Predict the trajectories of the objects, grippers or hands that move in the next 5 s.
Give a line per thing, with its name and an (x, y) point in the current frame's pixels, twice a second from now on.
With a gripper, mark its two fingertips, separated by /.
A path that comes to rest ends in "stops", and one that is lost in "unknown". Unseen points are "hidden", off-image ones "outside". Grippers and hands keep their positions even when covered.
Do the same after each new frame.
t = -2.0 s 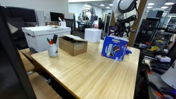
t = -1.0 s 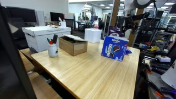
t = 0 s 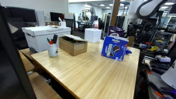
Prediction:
small blue snack packet: (126, 51) (127, 51) (127, 52) (127, 52) (127, 52) (128, 51) (130, 53) (130, 53) (130, 53) (131, 54) (132, 53)
gripper: (134, 42)/(125, 43) (135, 46)/(125, 47) (135, 49)/(125, 50) (133, 52)/(127, 52) (130, 52)/(129, 52) (131, 52)/(131, 52) (134, 47)/(134, 47) (132, 44)/(132, 44) (136, 50)/(129, 51) (137, 52)/(128, 54) (136, 55)/(131, 56)

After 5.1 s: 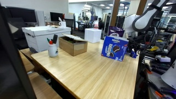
small blue snack packet: (132, 53) (130, 50) (128, 45) (125, 37) (123, 30) (122, 26) (122, 28) (121, 31) (120, 35) (118, 37) (116, 38)
gripper: (136, 55)/(131, 56) (132, 53)/(131, 53) (131, 47)/(130, 47) (129, 40)/(129, 40) (126, 33)/(126, 33) (126, 30)/(125, 30) (126, 32)/(126, 32) (126, 36)/(126, 37) (126, 40)/(126, 41) (123, 42)/(123, 43) (121, 43)/(120, 43)

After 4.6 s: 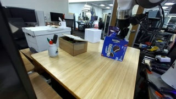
gripper: (122, 42)/(122, 43) (120, 43)/(120, 44) (121, 43)/(119, 44) (123, 38)/(117, 41) (126, 36)/(119, 38) (126, 37)/(123, 37) (125, 36)/(124, 36) (125, 38)/(124, 38) (124, 40)/(124, 40) (124, 42)/(123, 42) (122, 40)/(122, 40)

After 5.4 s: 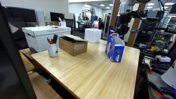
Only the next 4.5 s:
gripper: (122, 40)/(121, 40) (121, 42)/(121, 42) (120, 43)/(120, 43) (120, 44)/(119, 44) (119, 43)/(119, 43) (126, 37)/(124, 38) (122, 33)/(122, 33) stops

